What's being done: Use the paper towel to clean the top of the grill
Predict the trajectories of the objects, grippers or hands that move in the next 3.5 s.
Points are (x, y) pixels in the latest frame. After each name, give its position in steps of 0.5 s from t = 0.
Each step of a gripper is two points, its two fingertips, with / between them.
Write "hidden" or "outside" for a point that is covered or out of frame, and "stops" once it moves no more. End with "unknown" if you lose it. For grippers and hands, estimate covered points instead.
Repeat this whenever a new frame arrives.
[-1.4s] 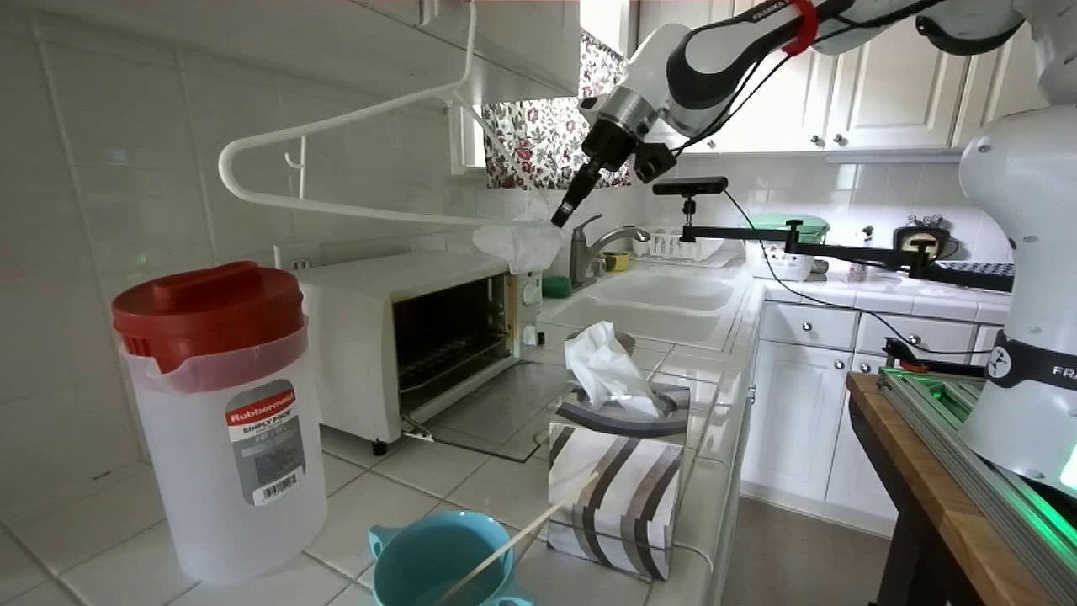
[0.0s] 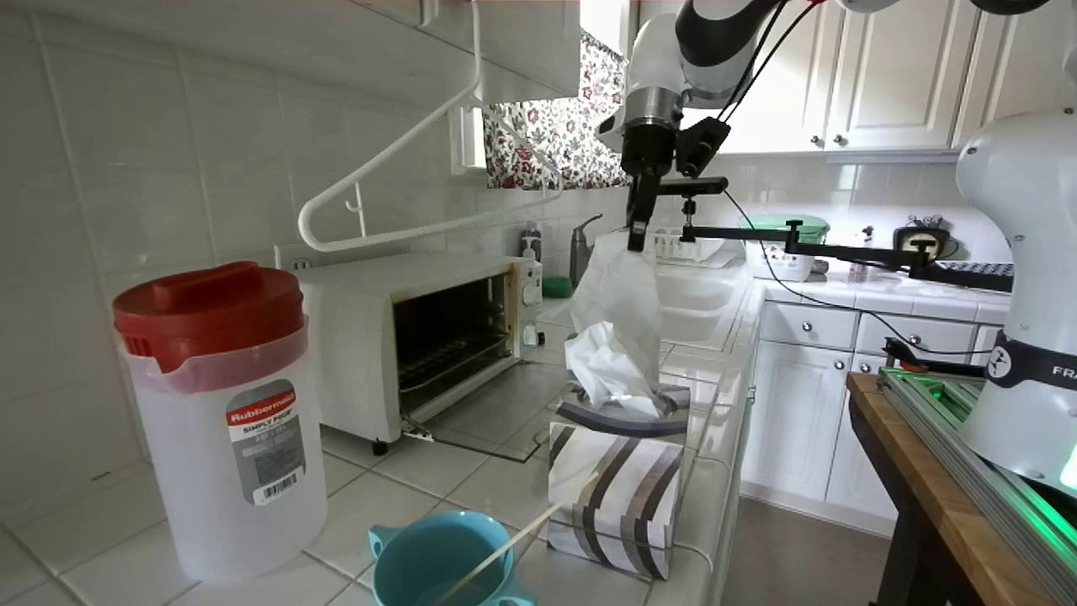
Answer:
thin white paper towel: (616, 303) (669, 309) (676, 325) (661, 346) (663, 358) stops
white plastic clothes hanger: (431, 165) (403, 152) (395, 148) (397, 147) (415, 152) (420, 152) (420, 155) (427, 160)
gripper: (635, 253)/(635, 253) (681, 252)/(681, 252) (705, 286)/(705, 286) (663, 297)/(663, 297) stops

